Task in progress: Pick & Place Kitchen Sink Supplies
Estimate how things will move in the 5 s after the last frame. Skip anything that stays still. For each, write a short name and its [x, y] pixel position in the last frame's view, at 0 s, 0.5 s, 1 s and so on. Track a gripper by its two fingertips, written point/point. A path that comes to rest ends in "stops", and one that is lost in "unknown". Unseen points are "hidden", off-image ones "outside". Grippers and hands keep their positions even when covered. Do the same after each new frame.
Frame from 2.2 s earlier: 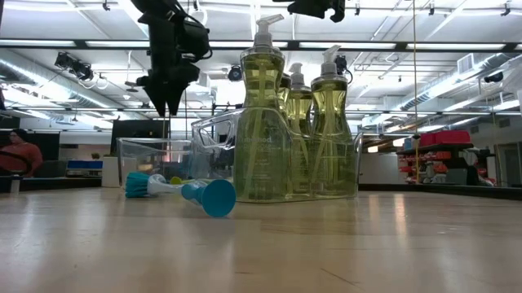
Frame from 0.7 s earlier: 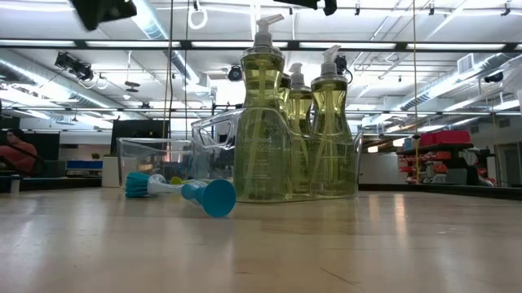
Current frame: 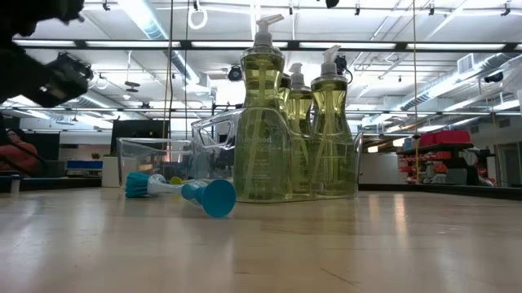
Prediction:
blue sponge: hidden hidden hidden hidden hidden [44, 98] [135, 97] [170, 104] [170, 141] [167, 170] [166, 178]
robot's left gripper: outside outside outside outside outside [70, 73]/[69, 73] [151, 80]/[151, 80] [179, 86]/[179, 87] [170, 97]/[171, 99] [173, 88]/[176, 88] [144, 75]/[136, 61]
robot's right gripper: outside outside outside outside outside outside outside outside outside/[275, 3] stops

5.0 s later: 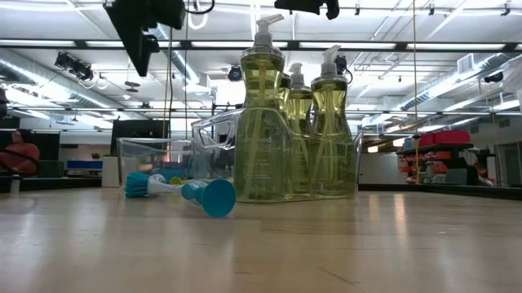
robot's left gripper: [144, 75]/[136, 61] [129, 53]/[105, 29] [64, 44]/[6, 8] outside outside outside outside outside outside outside outside
robot's right gripper: outside/[275, 5] outside/[270, 2] outside/[269, 3] outside/[268, 2] outside/[268, 4] outside/[268, 4] outside/[269, 7] [261, 1]/[270, 14] [262, 5]/[271, 17] stops

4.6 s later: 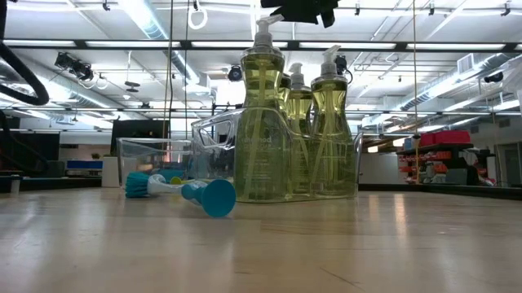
blue sponge: hidden hidden hidden hidden [10, 129] [84, 124] [161, 118] [173, 119] [172, 138] [172, 157] [171, 172]
robot's left gripper: outside outside outside outside outside [117, 111]/[117, 111] [168, 106]/[168, 106] [169, 107]/[170, 107] [168, 107]/[168, 107] [167, 108]/[174, 106] [162, 111]/[179, 104]
robot's right gripper: [262, 7]/[271, 19] [262, 7]/[271, 19] [262, 7]/[271, 19] [262, 7]/[271, 19] [262, 7]/[271, 18] [262, 7]/[271, 18] [262, 6]/[271, 19] [264, 12]/[275, 23] [265, 13]/[275, 24] stops

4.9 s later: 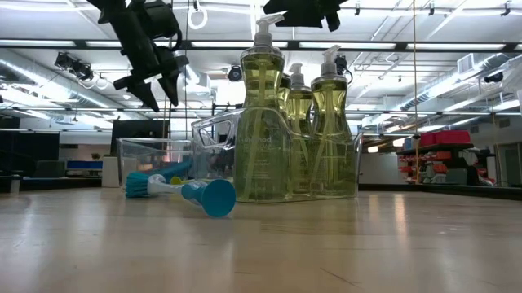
robot's left gripper: [161, 110]/[178, 105] [184, 101]/[195, 92] [219, 68]/[222, 61] [209, 8]/[208, 5] [151, 13]/[144, 7] [151, 113]/[110, 102] [127, 155]/[85, 149] [80, 164]/[42, 160] [143, 139]/[116, 136] [165, 165]/[138, 173] [171, 190]/[147, 198]
robot's right gripper: [265, 13]/[276, 25] [273, 1]/[283, 15] outside/[300, 6] outside/[304, 9] stops

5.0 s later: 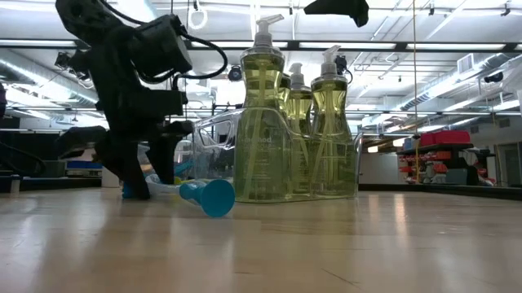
teal and white dish brush: [179, 191] [176, 160] [172, 128] [169, 103] hidden hidden hidden hidden hidden hidden hidden
robot's left gripper: [171, 190]/[147, 198] [163, 191]/[154, 194] [143, 171]/[131, 172] [134, 99]/[121, 97] [193, 1]/[185, 2] outside outside outside outside outside outside
robot's right gripper: outside/[305, 13] outside/[305, 13] outside/[305, 13] outside/[304, 10] outside outside outside outside outside outside outside

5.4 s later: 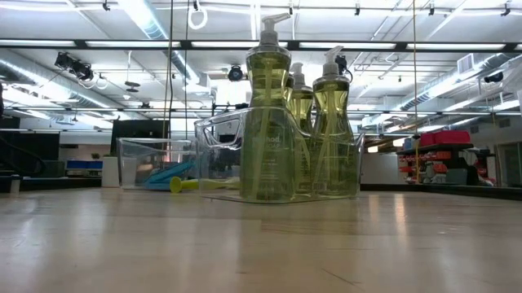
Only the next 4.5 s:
robot's left gripper: outside outside outside outside outside outside outside outside [228, 9]/[240, 3] [233, 63]/[245, 58]

